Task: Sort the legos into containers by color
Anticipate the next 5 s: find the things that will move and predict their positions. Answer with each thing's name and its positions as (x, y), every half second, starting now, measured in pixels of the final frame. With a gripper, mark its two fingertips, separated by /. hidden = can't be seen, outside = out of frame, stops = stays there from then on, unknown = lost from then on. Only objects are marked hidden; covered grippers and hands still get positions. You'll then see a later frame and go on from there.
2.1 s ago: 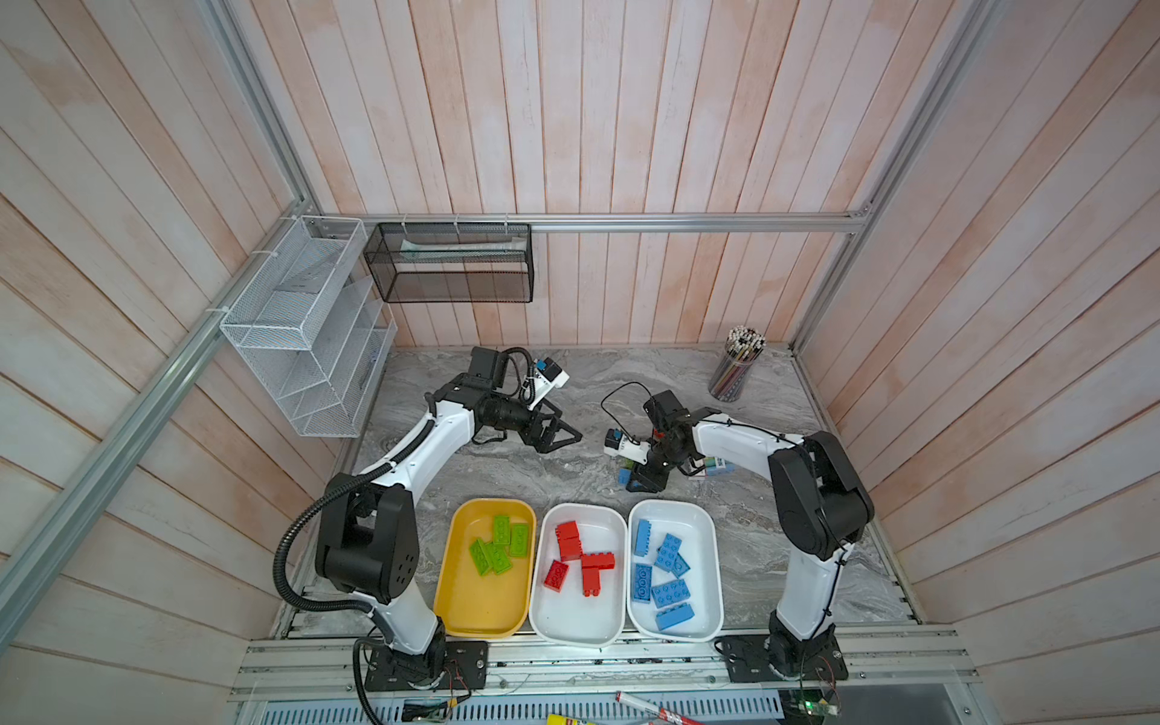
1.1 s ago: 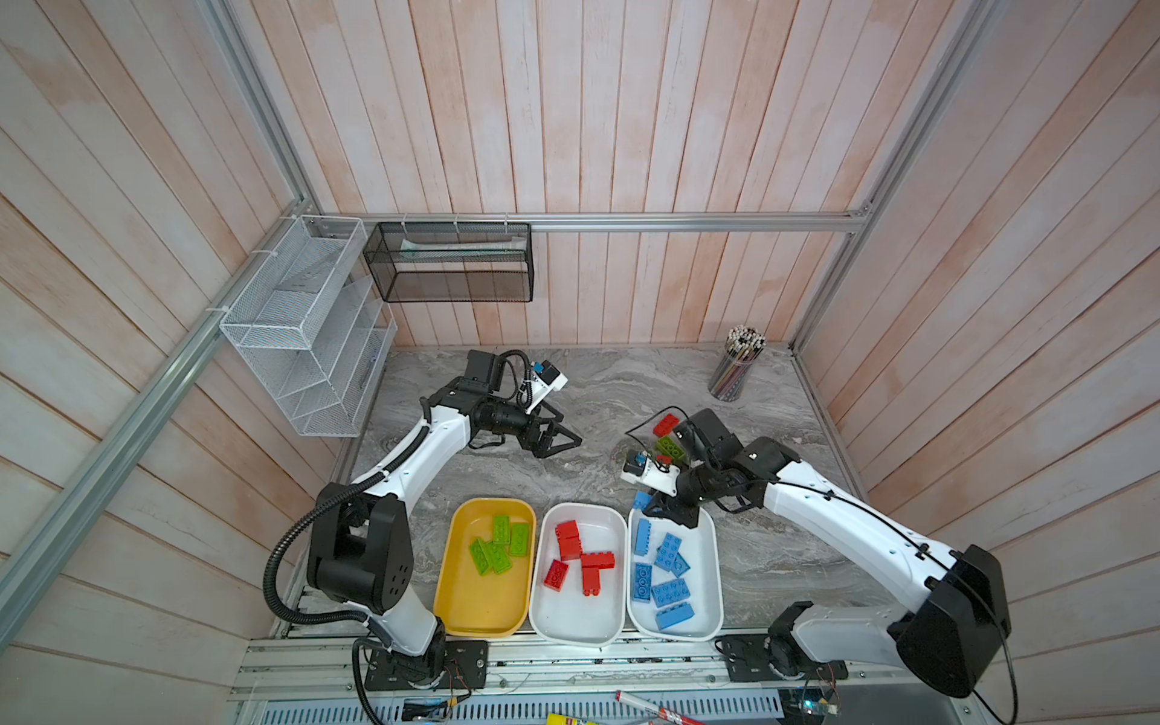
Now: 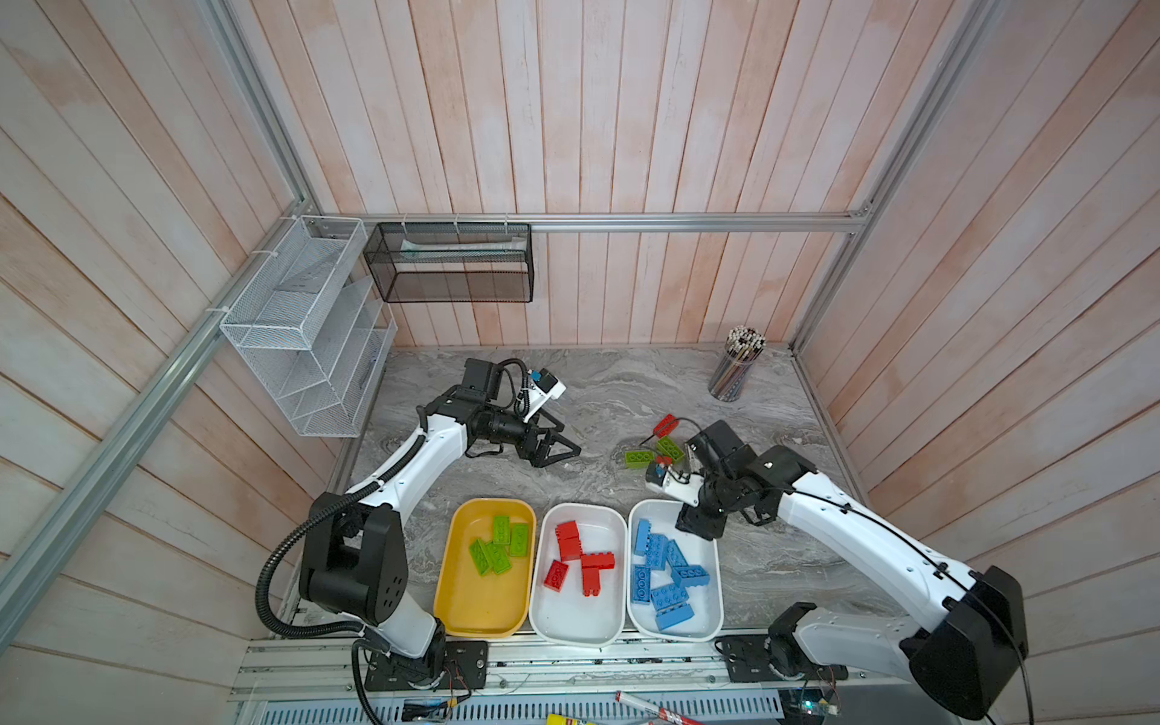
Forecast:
green lego brick: (638, 457) (638, 457) (638, 457) (640, 456) (652, 464) (670, 538) (656, 545) (598, 562) (541, 578) (495, 591) (495, 591)
robot's right gripper: (678, 523)/(688, 496) (645, 477)/(653, 449) (635, 476)/(639, 451) (633, 467)/(635, 456) (651, 478)/(654, 464) (676, 558)/(677, 542) (652, 552)/(652, 536) (536, 571)/(532, 553) (500, 599)/(490, 572) (558, 551)/(553, 513) (645, 453)/(663, 432)

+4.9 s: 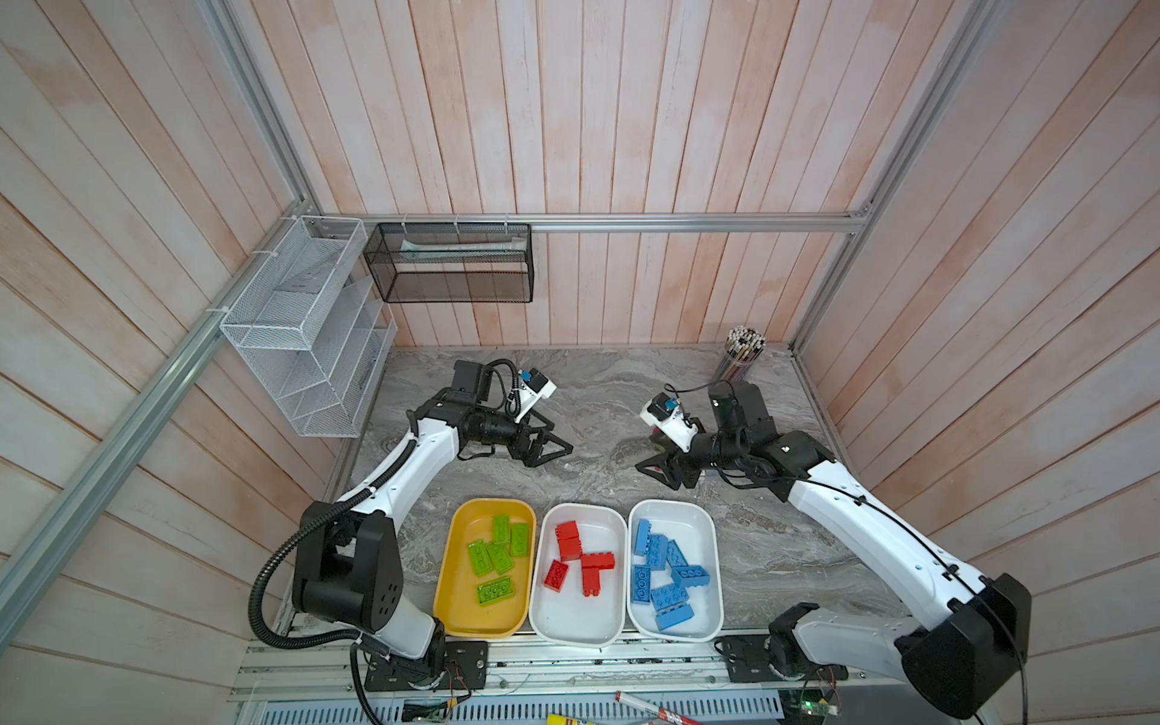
long red lego brick: hidden (665, 426) (665, 426) (667, 429) (667, 420) (606, 496) (596, 524) (596, 535) stops
robot's right gripper: (639, 464)/(653, 439) (654, 409)/(682, 416) (657, 420)/(681, 432) (660, 421)/(675, 428) (662, 408)/(675, 410) (596, 505)/(606, 497) (590, 545)/(597, 530) (615, 499)/(630, 476) (652, 461)/(671, 448) (657, 469)/(682, 470) (647, 462)/(669, 464)

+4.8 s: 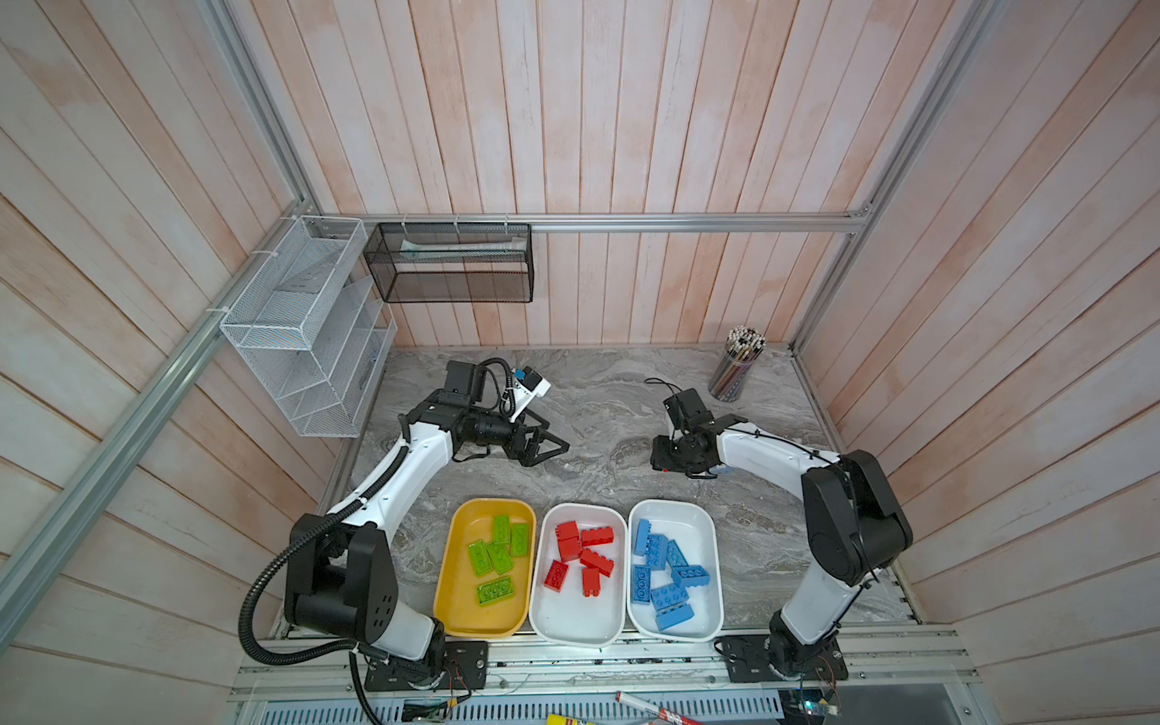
small square red lego brick: hidden (662, 464) hidden (609, 480) hidden hidden (593, 623) stops
green lego brick: hidden hidden hidden hidden (671, 440) (671, 440) (671, 440) (671, 440) (671, 441) (663, 442) (621, 446)
robot's right gripper: (651, 460)/(674, 463) (648, 457)/(667, 459) (651, 461)/(664, 461) (636, 453)/(649, 450) (577, 564)/(584, 552) (571, 603)/(576, 580) (605, 512)/(621, 487) (666, 453)/(692, 444) (658, 440)/(678, 436) (661, 442)/(672, 439) (615, 456)/(625, 449)

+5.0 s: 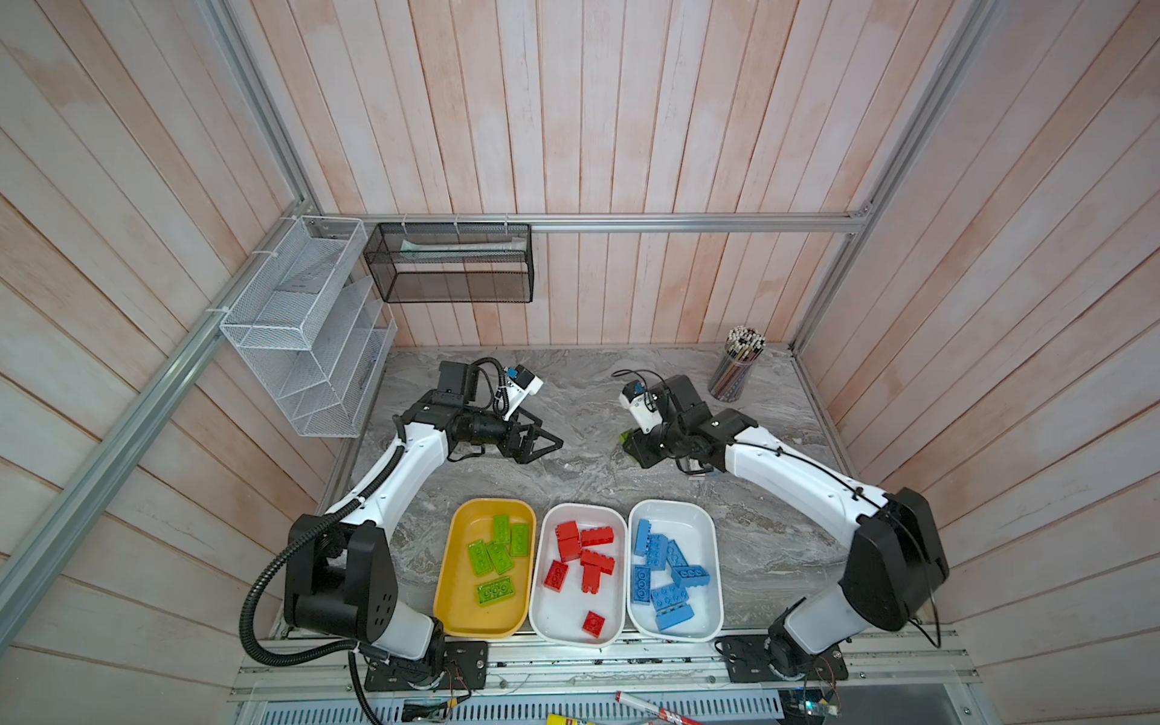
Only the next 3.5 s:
green lego brick: (627, 439) (535, 544) hidden hidden (509, 573) stops
robot's left gripper: (542, 424)/(561, 444) (536, 417)/(557, 435) (536, 417)/(557, 435) (533, 413)/(556, 430) (473, 409)/(512, 414) (443, 433)/(486, 433) (427, 441)/(470, 439) (429, 441)/(472, 439)
robot's right gripper: (622, 450)/(633, 443) (534, 560)/(539, 545) (497, 581)/(501, 555) (575, 512)/(586, 481) (702, 433)/(737, 425) (744, 440)/(787, 444) (732, 442)/(776, 443) (734, 440)/(779, 442)

